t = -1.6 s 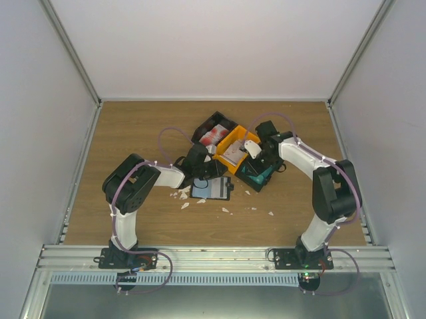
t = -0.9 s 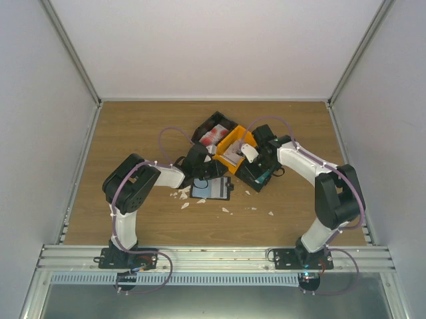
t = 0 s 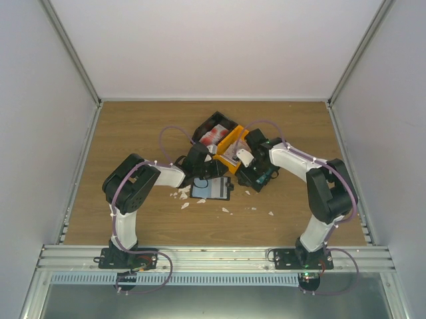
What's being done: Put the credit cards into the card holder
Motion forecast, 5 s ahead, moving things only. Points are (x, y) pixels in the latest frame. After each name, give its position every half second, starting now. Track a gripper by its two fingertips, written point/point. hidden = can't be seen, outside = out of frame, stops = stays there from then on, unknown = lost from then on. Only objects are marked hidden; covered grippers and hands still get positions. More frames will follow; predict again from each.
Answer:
teal credit card: (258, 173) (258, 173) (258, 173) (258, 173) (258, 173) (258, 173) (258, 173) (258, 173) (257, 170) (249, 156) (232, 170)
robot's left gripper: (225, 170)/(228, 169) (225, 170)/(228, 169) (225, 170)/(228, 169) (225, 170)/(228, 169) (225, 169)/(228, 169) (225, 169)/(228, 169) (225, 169)/(228, 169) (225, 170)/(228, 169) (224, 169)/(228, 168) (216, 163)/(225, 163) (202, 170)/(211, 169)
robot's right gripper: (240, 184)/(249, 176) (241, 182)/(249, 175) (243, 179)/(249, 174) (245, 177)/(249, 174) (246, 175)/(249, 173) (243, 180)/(252, 173) (242, 177)/(248, 173) (245, 175)/(247, 173) (251, 166)/(251, 166) (250, 149)/(250, 149) (234, 165)/(234, 165)

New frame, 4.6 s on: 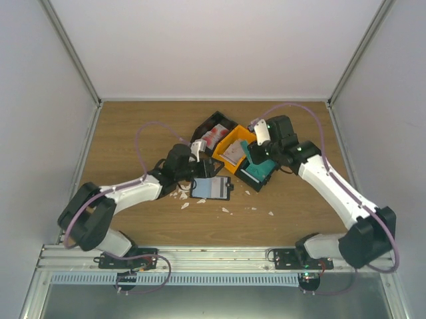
teal credit card: (248, 153) (228, 174) (218, 185) (217, 186) (214, 186) (211, 186) (206, 186) stops
robot's left gripper: (214, 164)/(224, 164) (197, 175)/(206, 174) (188, 187)/(193, 186) (190, 189)/(195, 188) stops
robot's right gripper: (249, 148)/(249, 147) (231, 170)/(231, 170) (221, 179)/(221, 180) (220, 181)/(220, 181) (218, 182)/(218, 182) (213, 181)/(213, 181) (206, 182)/(211, 184) (208, 183)/(215, 185) (203, 192)/(213, 189) (203, 196)/(213, 193) (202, 196)/(213, 191)

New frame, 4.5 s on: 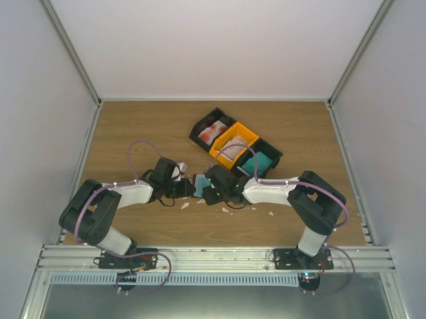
robot's left gripper: (191, 190)/(195, 190) (191, 190)/(195, 190) (191, 190)/(195, 190) (191, 190)/(195, 190) (189, 188)/(194, 187) (186, 180)/(195, 179) (186, 184)/(194, 183) stops
robot's right gripper: (203, 196)/(213, 193) (203, 196)/(213, 191) (202, 199)/(213, 191) (204, 197)/(212, 191) (205, 180)/(220, 173) (234, 156)/(251, 149) (233, 175)/(247, 165) (231, 178)/(242, 170) (236, 173)/(242, 169) (236, 172)/(242, 168) (236, 173)/(247, 165)

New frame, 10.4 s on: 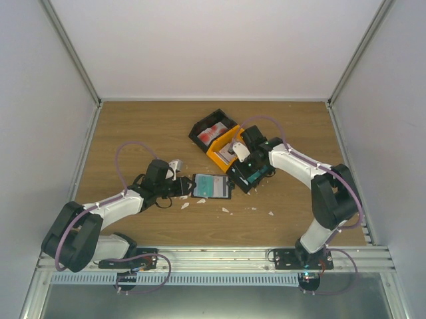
teal credit card: (251, 173) (247, 173) (241, 158) (210, 171) (206, 171) (201, 171) (201, 181) (203, 189) (205, 188) (207, 187) (209, 187)
robot's left gripper: (189, 186)/(196, 185) (189, 186)/(196, 185) (190, 182)/(199, 181) (195, 177)/(202, 178) (201, 178)/(202, 179) (201, 179)/(201, 179) (196, 190)/(196, 190) (201, 192)/(202, 192) (203, 193)/(204, 193) stops
robot's right gripper: (236, 174)/(238, 173) (237, 173)/(238, 173) (241, 155)/(242, 155) (213, 167)/(214, 167) (208, 165)/(208, 165) (207, 171)/(209, 169) (217, 189)/(227, 187) (229, 195)/(240, 194) (236, 185)/(246, 184) (226, 187)/(237, 185) (225, 191)/(236, 188)

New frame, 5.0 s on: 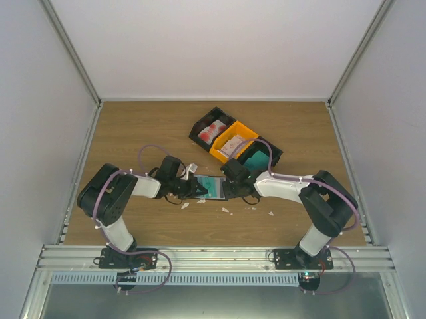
robot's left gripper: (206, 192)/(207, 192) (206, 194)/(206, 194) (207, 194)/(207, 194) (206, 192)/(207, 191) (208, 192)/(209, 192) (213, 192)/(215, 191) (213, 191)/(219, 190) (210, 193)/(215, 192) (211, 193)/(216, 193) (209, 193)/(219, 193) (197, 182)/(206, 182)
robot's right gripper: (225, 191)/(236, 188) (225, 190)/(234, 188) (224, 190)/(233, 188) (224, 190)/(233, 188) (224, 189)/(233, 188) (224, 189)/(231, 188) (225, 190)/(235, 189) (225, 192)/(232, 190) (225, 191)/(231, 190) (225, 183)/(235, 182) (217, 180)/(226, 178)

